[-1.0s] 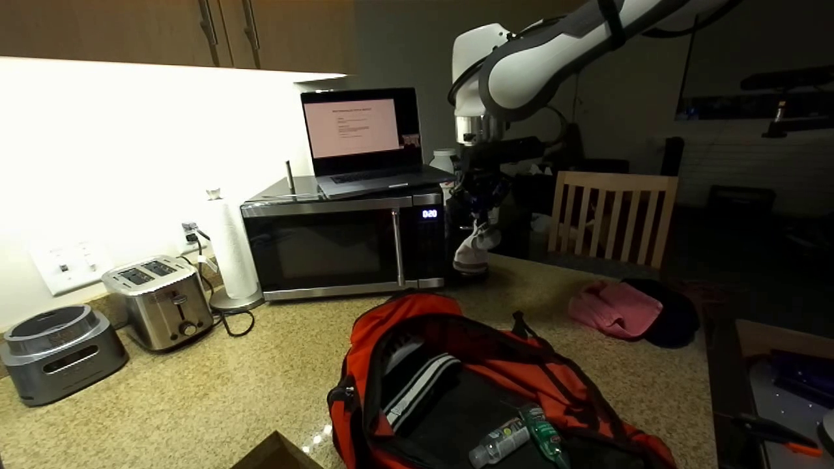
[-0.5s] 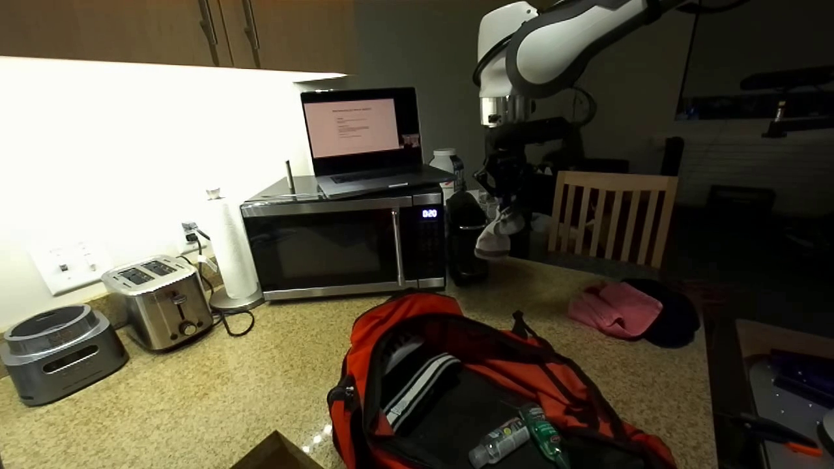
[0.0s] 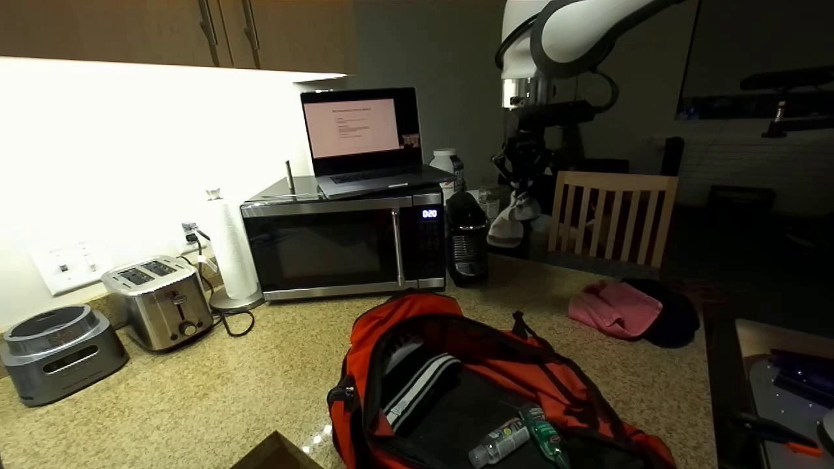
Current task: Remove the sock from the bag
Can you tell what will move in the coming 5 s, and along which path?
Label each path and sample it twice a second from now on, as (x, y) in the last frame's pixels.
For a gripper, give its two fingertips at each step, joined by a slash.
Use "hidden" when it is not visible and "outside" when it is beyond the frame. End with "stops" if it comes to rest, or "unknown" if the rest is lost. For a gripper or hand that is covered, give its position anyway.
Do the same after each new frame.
white and grey sock: (513, 221) (538, 213) (579, 199) (599, 196) (604, 210) (596, 224) (588, 233) (580, 240) (576, 246) (587, 260) (588, 262)
black robot gripper: (519, 198)/(525, 198) (547, 188)/(554, 188) (584, 173)/(590, 173) (604, 171)/(610, 171) (608, 187)/(613, 186) (600, 202)/(605, 201) (591, 213)/(596, 212) (584, 222)/(589, 220) (581, 230)/(587, 229) (591, 244)/(596, 243) (590, 245)/(596, 244)

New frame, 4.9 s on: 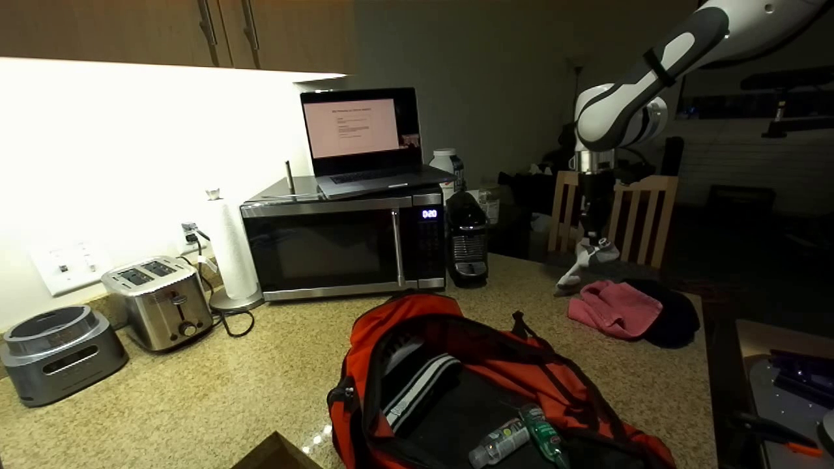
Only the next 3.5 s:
white and grey sock: (588, 261) (592, 274) (594, 281) stops
black robot gripper: (592, 245)/(597, 244) (577, 242)/(592, 244) (567, 240)/(588, 244) (563, 239)/(584, 240) (559, 237)/(581, 237) (557, 241)/(576, 237) (555, 244)/(572, 238) (554, 247)/(572, 240)

